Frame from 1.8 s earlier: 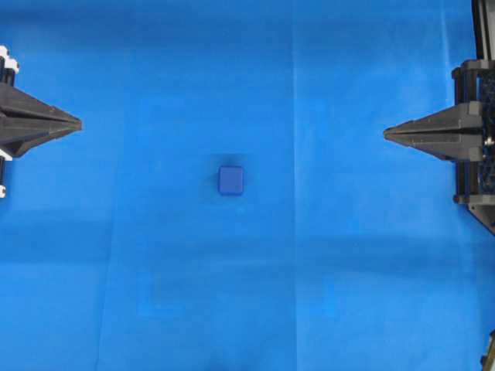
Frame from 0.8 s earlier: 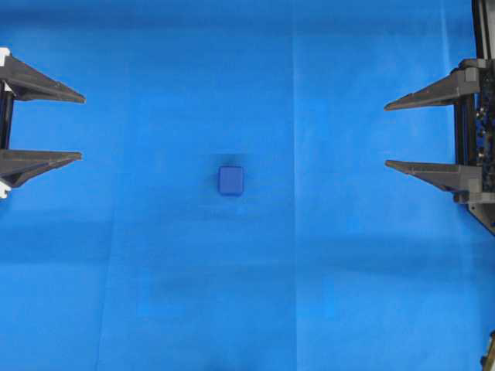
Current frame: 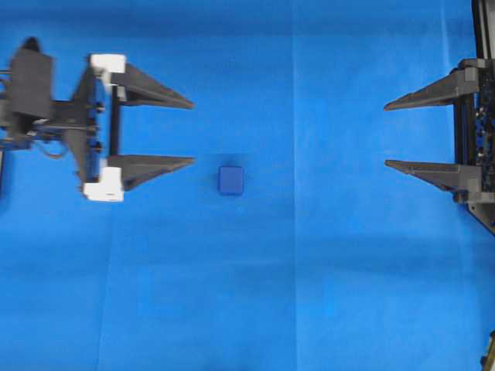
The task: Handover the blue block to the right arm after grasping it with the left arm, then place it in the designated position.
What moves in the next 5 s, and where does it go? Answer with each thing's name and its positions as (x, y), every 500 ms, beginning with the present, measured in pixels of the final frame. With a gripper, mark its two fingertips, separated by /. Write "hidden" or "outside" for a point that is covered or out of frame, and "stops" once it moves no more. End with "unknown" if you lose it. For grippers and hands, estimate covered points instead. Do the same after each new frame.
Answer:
left gripper: (193, 105)/(194, 161) (229, 106)/(231, 159) (236, 113)/(238, 163) (235, 122)/(237, 169) (234, 130)/(236, 174) (234, 131)/(236, 175) (234, 133)/(236, 177) (234, 141)/(237, 184) (234, 153)/(236, 194) (234, 160)/(236, 199) (233, 163)/(235, 194)

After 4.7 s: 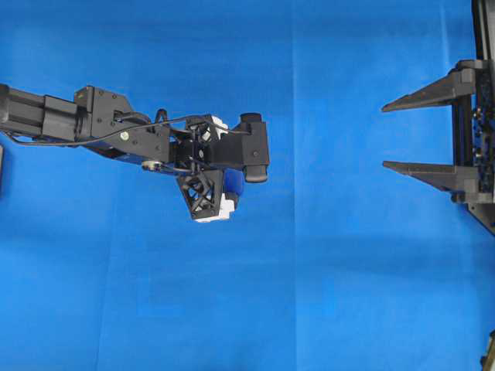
blue block: (230, 180) (230, 177) (228, 173) (227, 161) (224, 148) (222, 142) (222, 142) (223, 141) (217, 132) (199, 127) (196, 126)
left gripper: (234, 161)/(236, 199) (232, 164)/(234, 191) (231, 159)/(234, 188) (232, 146)/(235, 177) (232, 132)/(235, 167) (230, 126)/(234, 164) (230, 126)/(234, 164) (233, 122)/(238, 162) (229, 112)/(233, 157) (217, 110)/(217, 153) (215, 110)/(215, 153)

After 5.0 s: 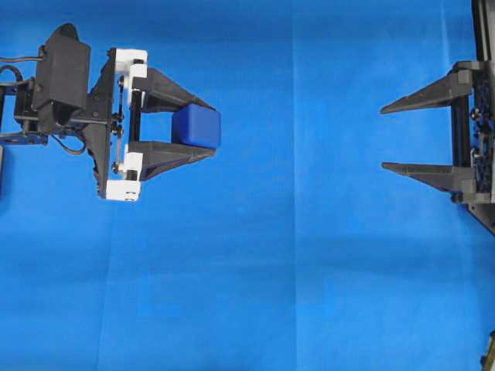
right gripper: (381, 111)/(382, 165) (384, 107)/(381, 160) (385, 116)/(379, 147) (385, 117)/(379, 144) (385, 116)/(379, 143) (385, 116)/(378, 144) (336, 118)/(336, 146) (272, 120)/(279, 147) (208, 122)/(222, 148) (180, 122)/(198, 148) (177, 124)/(196, 145)

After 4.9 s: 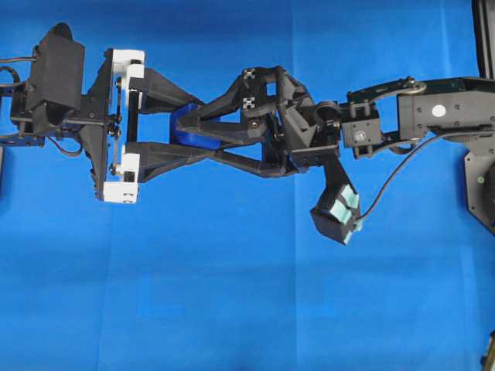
blue block: (195, 127) (195, 127) (195, 127) (204, 127) (245, 122) (302, 114) (317, 113) (320, 120) (321, 124) stops
left gripper: (213, 110)/(213, 154) (213, 110)/(213, 154) (212, 109)/(213, 161) (212, 108)/(213, 165) stops
right gripper: (177, 124)/(196, 145) (177, 124)/(196, 146) (176, 122)/(196, 145) (186, 122)/(206, 145) (228, 116)/(245, 142) (288, 107)/(300, 135) (304, 102)/(316, 138) (310, 99)/(316, 148) (313, 97)/(316, 152) stops

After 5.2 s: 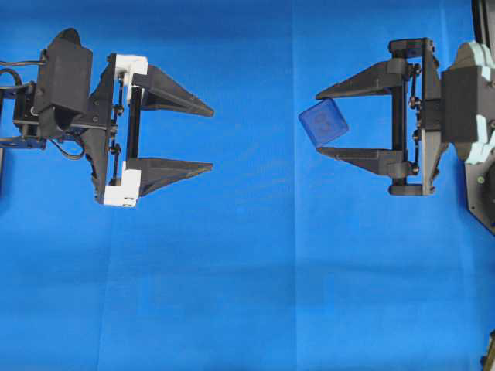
blue block: (323, 123) (334, 129) (343, 133) (347, 135) (343, 140) (313, 155) (283, 171) (241, 181) (226, 185) stops
right gripper: (316, 97)/(316, 150) (326, 104)/(326, 154) (336, 111)/(335, 158) (339, 112)/(337, 160) (336, 117)/(333, 164) (308, 133)/(306, 176) (280, 150)/(279, 189) (238, 164)/(237, 198) (221, 168)/(221, 199) stops

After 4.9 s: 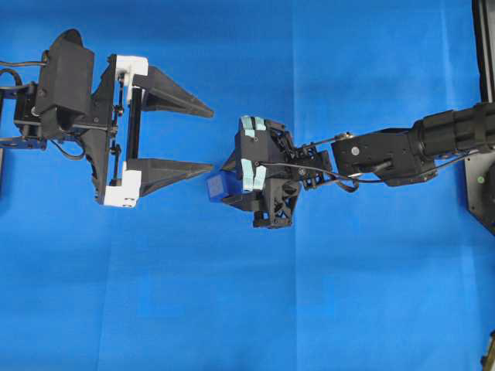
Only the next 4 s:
blue block: (224, 186) (231, 184) (236, 183) stops
right gripper: (220, 169)/(220, 201) (217, 163)/(217, 201) (227, 148)/(227, 193) (259, 120)/(257, 171) (285, 108)/(283, 162) (311, 97)/(309, 153) (312, 105)/(312, 161) (312, 113)/(315, 169) (312, 113)/(315, 169)

